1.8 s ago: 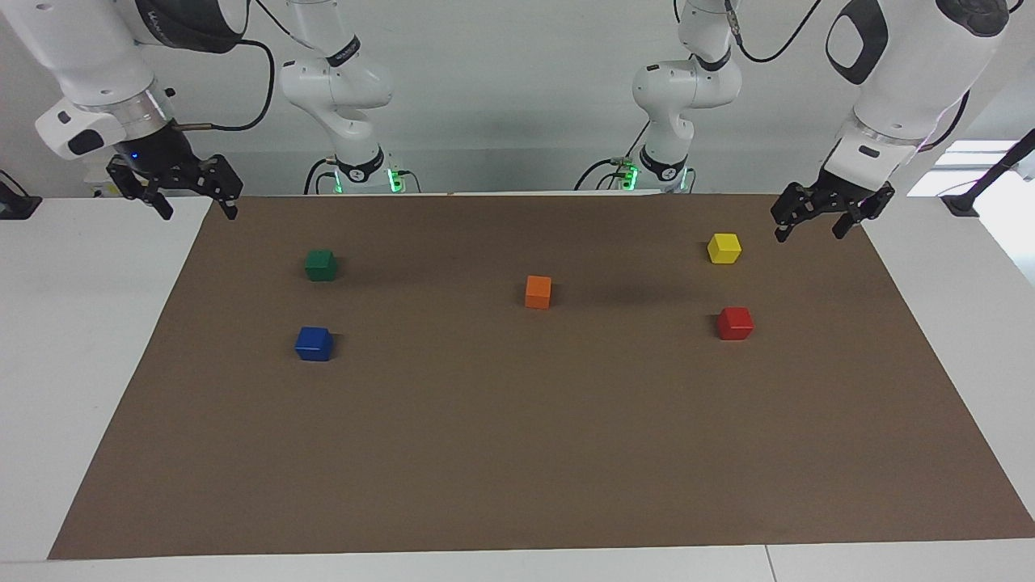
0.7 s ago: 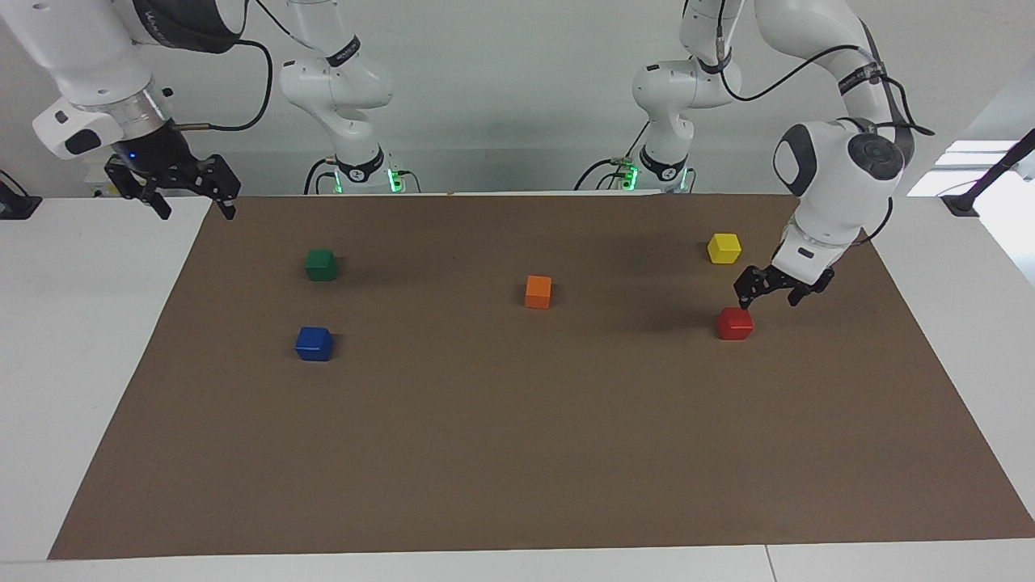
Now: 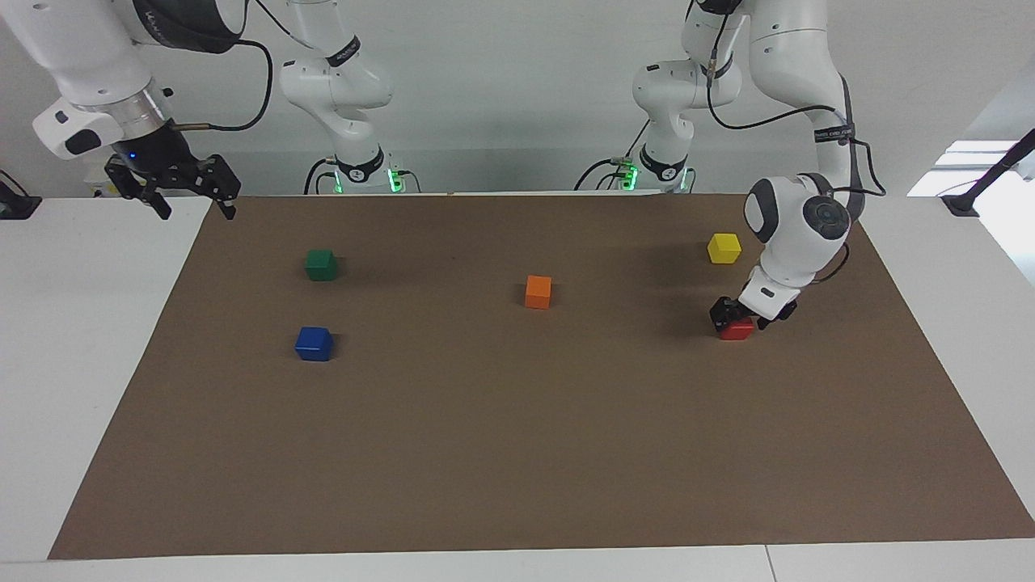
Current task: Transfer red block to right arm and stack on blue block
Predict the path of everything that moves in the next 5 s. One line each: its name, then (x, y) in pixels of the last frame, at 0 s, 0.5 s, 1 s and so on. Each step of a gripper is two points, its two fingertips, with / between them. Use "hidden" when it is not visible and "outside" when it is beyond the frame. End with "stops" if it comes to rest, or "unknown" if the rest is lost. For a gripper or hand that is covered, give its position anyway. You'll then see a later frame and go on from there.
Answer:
red block: (736, 323) (739, 319) (687, 236) (632, 154) (594, 145) (582, 162) (584, 164) (584, 165) (584, 165) (578, 163) (567, 159)
robot's left gripper: (719, 328)/(759, 325) (723, 326)/(745, 321) (704, 270)/(722, 255) (627, 166)/(633, 147) (588, 173)/(586, 153) (584, 183)/(577, 164) (586, 185)/(578, 166) (586, 186)/(579, 167) (587, 186)/(579, 167) (585, 185)/(577, 166) (561, 177)/(555, 157)
robot's right gripper: (167, 214)/(228, 214) (168, 214)/(228, 214) (191, 219)/(248, 213) (249, 211)/(289, 190) (289, 216)/(309, 181) (332, 216)/(331, 176) (374, 196)/(358, 153) (435, 186)/(406, 149) (493, 187)/(456, 158) (540, 185)/(503, 159) (568, 187)/(535, 158)

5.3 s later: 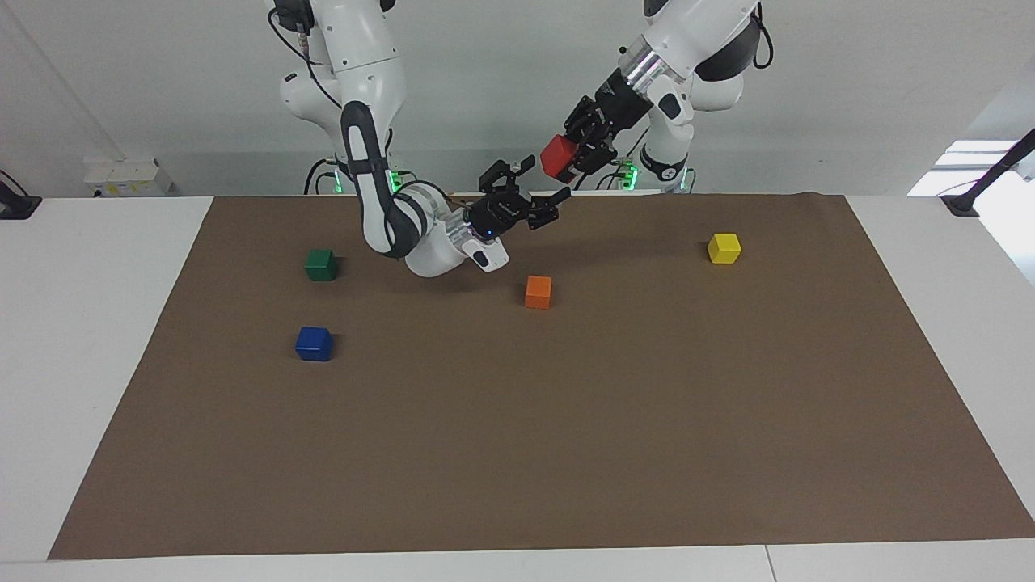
red block: (560, 158) (558, 163) (560, 163) (560, 164) (560, 165) (542, 151) (503, 144) (437, 182) (327, 231) (304, 278) (297, 312)
robot's left gripper: (560, 182)/(554, 162) (559, 183)/(554, 163) (559, 182)/(554, 162) (570, 187)/(559, 152) (627, 195)/(615, 163) (691, 241)/(692, 213) (737, 283)/(771, 260) (768, 291)/(816, 275) (751, 272)/(800, 259) (760, 255)/(813, 247) (767, 233)/(818, 225)
robot's right gripper: (576, 181)/(541, 152) (584, 172)/(550, 146) (582, 163)/(560, 147) (582, 163)/(560, 146) (583, 173)/(562, 154) (561, 152)/(550, 126) (514, 155)/(522, 126) (409, 212)/(433, 193) (309, 240)/(340, 232) (286, 282)/(316, 283) (283, 322)/(312, 325)

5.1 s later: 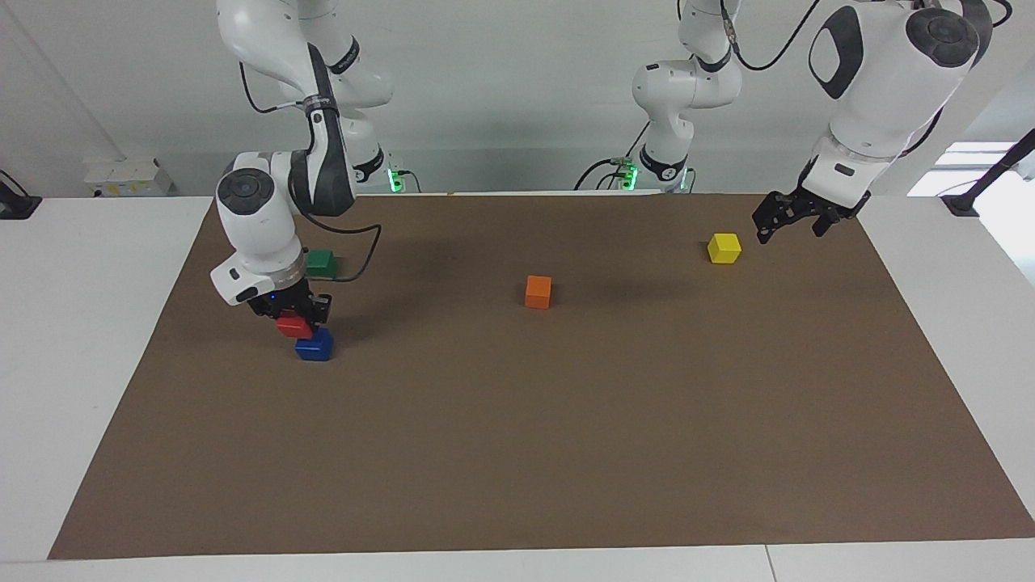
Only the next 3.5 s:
robot's left gripper: (765, 239)/(816, 232) (756, 248)/(807, 242) (746, 249)/(796, 244) (742, 249)/(791, 245) (744, 245)/(794, 241) (749, 241)/(800, 237) stops
robot's right gripper: (284, 325)/(313, 329) (292, 335)/(321, 338) (292, 337)/(320, 340) (281, 332)/(327, 338) (255, 316)/(307, 322) (220, 251)/(281, 249) (179, 205)/(244, 202) (172, 193)/(235, 190)

